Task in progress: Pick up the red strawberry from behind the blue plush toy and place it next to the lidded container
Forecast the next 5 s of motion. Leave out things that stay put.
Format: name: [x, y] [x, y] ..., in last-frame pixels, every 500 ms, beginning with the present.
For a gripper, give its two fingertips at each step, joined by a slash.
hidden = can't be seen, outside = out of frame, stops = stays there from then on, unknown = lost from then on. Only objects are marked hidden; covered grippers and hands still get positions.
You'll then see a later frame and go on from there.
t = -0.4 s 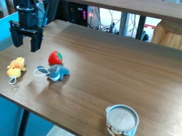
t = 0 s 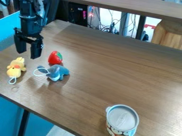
red strawberry: [55, 58] [55, 58] [55, 58] [55, 58] [55, 58] [57, 57] [67, 55] [89, 59] [110, 77] [111, 84] [112, 91]
black robot gripper: [22, 52]/[36, 58] [30, 51]/[42, 57] [38, 50]/[48, 56] [45, 51]/[54, 58] [50, 58]/[59, 65] [52, 58]/[61, 64] [62, 57]/[72, 62] [83, 61]/[94, 67] [104, 77]/[116, 87] [104, 84]/[117, 94] [104, 91]/[118, 102]

